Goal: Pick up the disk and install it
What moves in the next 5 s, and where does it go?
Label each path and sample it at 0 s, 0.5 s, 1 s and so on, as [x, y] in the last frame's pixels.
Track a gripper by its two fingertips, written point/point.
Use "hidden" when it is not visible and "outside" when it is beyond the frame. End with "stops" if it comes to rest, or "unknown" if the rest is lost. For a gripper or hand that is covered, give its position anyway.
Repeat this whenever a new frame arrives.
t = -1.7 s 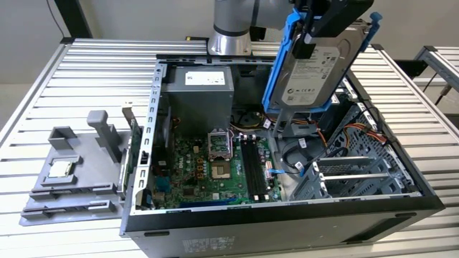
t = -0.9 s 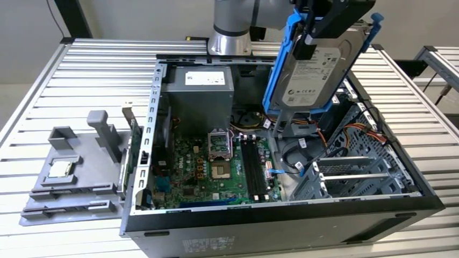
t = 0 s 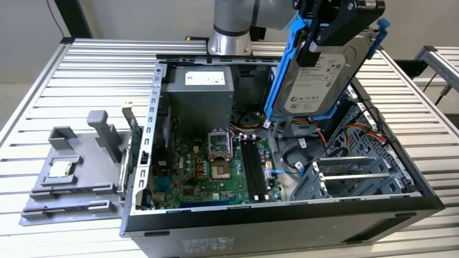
hard disk in blue caddy: [322, 71] [323, 72] [323, 72] [324, 72] [324, 73] [325, 74] [326, 75] [329, 79] [333, 85] [339, 90] [344, 93]
gripper: [301, 58]/[301, 58] [302, 60]/[302, 60] [302, 60]/[302, 60] [302, 60]/[302, 60] [303, 60]/[303, 60] [303, 61]/[303, 61] [304, 62]/[304, 62] [305, 66]/[305, 66] [309, 72]/[309, 72] [315, 77]/[315, 77] [322, 79]/[322, 79]

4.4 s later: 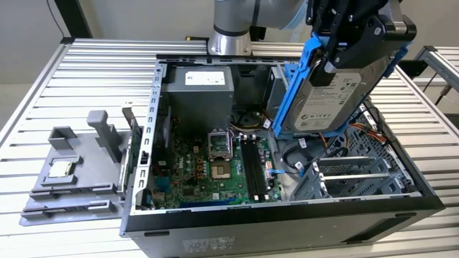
hard disk in blue caddy: [338, 90] [343, 92] [348, 95] [353, 98] [355, 102] [358, 105] [361, 108] [363, 112] [366, 117] [369, 121] [374, 121]
gripper: [314, 76]/[314, 76] [321, 79]/[321, 79] [326, 82]/[326, 82] [330, 85]/[330, 85] [332, 87]/[332, 87] [334, 89]/[334, 89] [339, 94]/[339, 94] [343, 99]/[343, 99] [347, 105]/[347, 105] [350, 109]/[350, 109] [350, 109]/[350, 109]

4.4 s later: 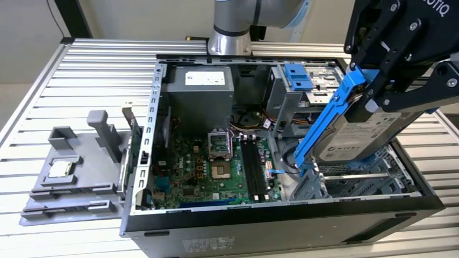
hard disk in blue caddy: [368, 121] [373, 121] [377, 121] [382, 122] [387, 122] [388, 122] [387, 124] [386, 124] [386, 125] [387, 128] [387, 131]
gripper: [350, 109]/[350, 109] [350, 109]/[350, 109] [353, 110]/[353, 110] [366, 110]/[366, 110] [376, 110]/[376, 110] [377, 111]/[377, 111] [375, 112]/[375, 112] [373, 113]/[373, 113] [373, 113]/[373, 113] [376, 116]/[376, 116] [377, 120]/[377, 120]

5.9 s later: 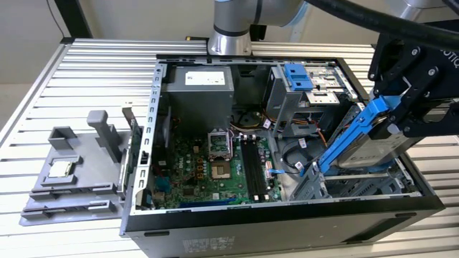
hard disk in blue caddy: [383, 138] [380, 140] [379, 142] [379, 144] [378, 146] [375, 149] [372, 152] [369, 156] [365, 160] [361, 164] [357, 169]
gripper: [374, 126]/[374, 126] [370, 131]/[370, 131] [367, 134]/[367, 134] [368, 136]/[368, 136] [369, 136]/[369, 136] [366, 140]/[366, 140] [362, 144]/[362, 144] [360, 147]/[360, 147] [351, 115]/[382, 173] stops

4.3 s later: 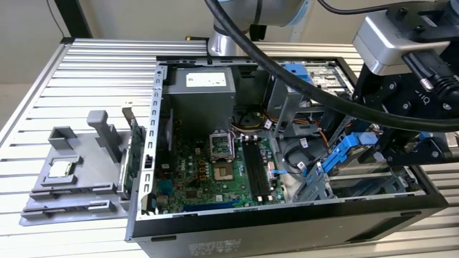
hard disk in blue caddy: [363, 163] [358, 167] [354, 171] [350, 175] [345, 180] stops
gripper: [351, 115]/[382, 173] [352, 114]/[384, 172] [354, 110]/[387, 169] [356, 108]/[389, 167] [356, 108]/[389, 167] [365, 141]/[365, 141] [366, 140]/[366, 140] stops

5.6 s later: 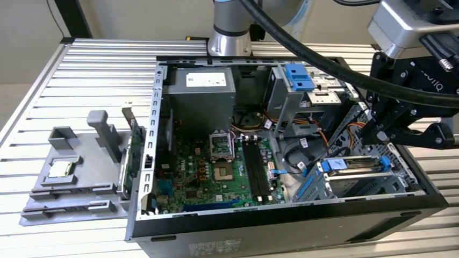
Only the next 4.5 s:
gripper: [368, 138]/[368, 138] [368, 138]/[368, 138] [368, 137]/[368, 137] [369, 137]/[369, 137] [369, 137]/[369, 137] [369, 136]/[369, 136] [371, 134]/[371, 134] [372, 135]/[372, 135] [364, 105]/[396, 158] [366, 105]/[398, 157]

